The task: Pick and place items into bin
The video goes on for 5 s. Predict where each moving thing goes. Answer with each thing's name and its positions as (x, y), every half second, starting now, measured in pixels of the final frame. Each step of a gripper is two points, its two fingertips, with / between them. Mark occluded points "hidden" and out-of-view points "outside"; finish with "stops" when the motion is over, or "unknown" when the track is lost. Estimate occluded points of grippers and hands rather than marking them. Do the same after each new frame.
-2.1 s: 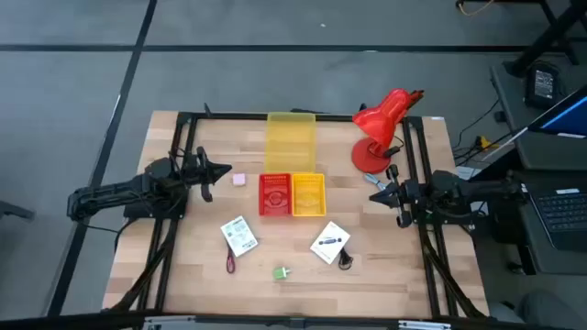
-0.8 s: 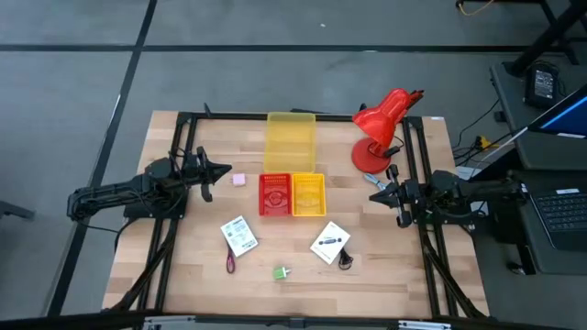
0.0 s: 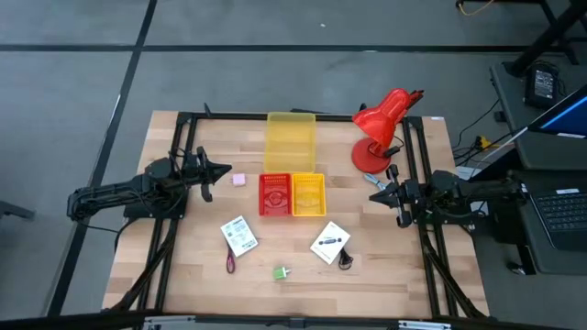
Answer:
robot's left gripper: (232, 167)/(232, 168) (232, 167)/(232, 168) (232, 167)/(232, 168) (232, 167)/(232, 168) (232, 167)/(232, 168) (232, 167)/(232, 168) (232, 167)/(232, 168) (232, 167)/(232, 167) (233, 176)/(233, 176) (236, 185)/(236, 185) (236, 185)/(236, 186)

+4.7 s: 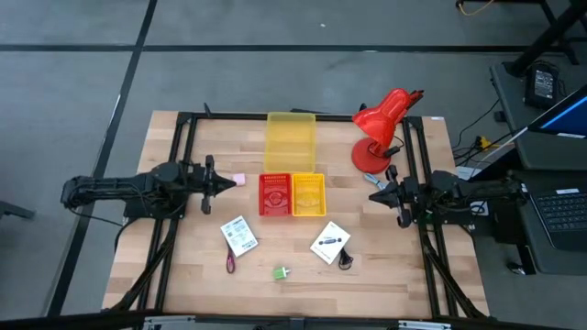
robot's left gripper: (237, 185)/(237, 185) (236, 184)/(236, 184) (239, 183)/(239, 183) (249, 188)/(249, 188) (249, 189)/(249, 189) (249, 186)/(249, 186) stops
robot's right gripper: (370, 196)/(370, 196) (368, 192)/(368, 192) (360, 190)/(360, 190) (354, 192)/(354, 192) (366, 193)/(366, 193) (375, 190)/(375, 190) (375, 191)/(375, 191) (375, 190)/(375, 190) (373, 192)/(378, 188) (372, 190)/(381, 183) (373, 189)/(381, 182)

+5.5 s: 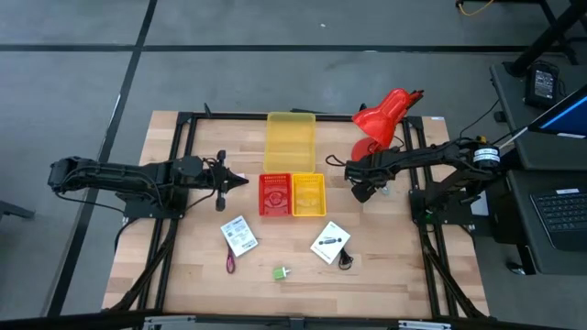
light blue coiled cable: (376, 183) (376, 184) (375, 185) (371, 185) (358, 186) (346, 187) (337, 189) (333, 194) (328, 199) (313, 202) (308, 195)
robot's left gripper: (249, 182)/(249, 182) (249, 182)/(249, 182) (249, 182)/(249, 182) (249, 181)/(249, 182) (250, 180)/(250, 180) (250, 185)/(250, 185) (249, 184)/(249, 184) (245, 192)/(245, 192) (245, 195)/(245, 195) stops
robot's right gripper: (371, 186)/(380, 180) (371, 190)/(380, 183) (373, 189)/(375, 188) (369, 189)/(370, 188) (363, 195)/(363, 195) (343, 196)/(343, 196) (332, 193)/(332, 192) (321, 203)/(321, 202) (324, 202)/(324, 202) (310, 205)/(311, 204) (307, 198)/(308, 198)

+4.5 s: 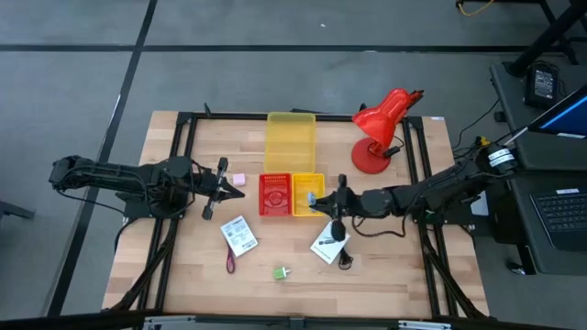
robot's right gripper: (310, 205)/(311, 204) (307, 198)/(308, 198) (311, 194)/(311, 194) (310, 193)/(311, 193) (306, 196)/(306, 195) (305, 196)/(305, 196) (306, 197)/(306, 196) (304, 198)/(308, 195) (309, 194)/(312, 191) (305, 206)/(305, 206) (302, 211)/(302, 211)

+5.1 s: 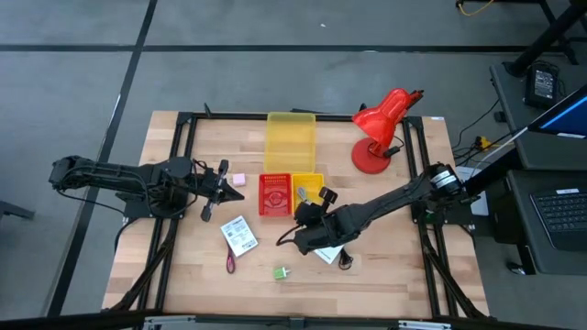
robot's left gripper: (244, 198)/(244, 198) (244, 198)/(244, 198) (245, 196)/(245, 197) (247, 185)/(245, 196) (246, 188)/(244, 200) (234, 200)/(233, 211) (219, 209)/(221, 217) (217, 220)/(221, 226) (216, 219)/(219, 224) (217, 217)/(220, 221) (220, 223)/(223, 228)

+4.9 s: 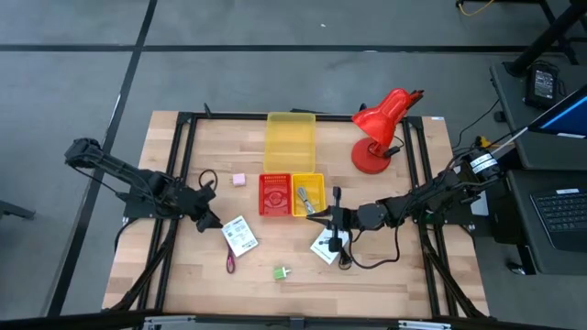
robot's right gripper: (307, 217)/(307, 217) (307, 217)/(307, 217) (307, 217)/(307, 217) (307, 217)/(307, 217) (307, 217)/(307, 217) (307, 218)/(307, 218) (307, 218)/(307, 218) (307, 218)/(307, 218) (307, 218)/(307, 218) (302, 215)/(302, 215) (274, 233)/(273, 226)

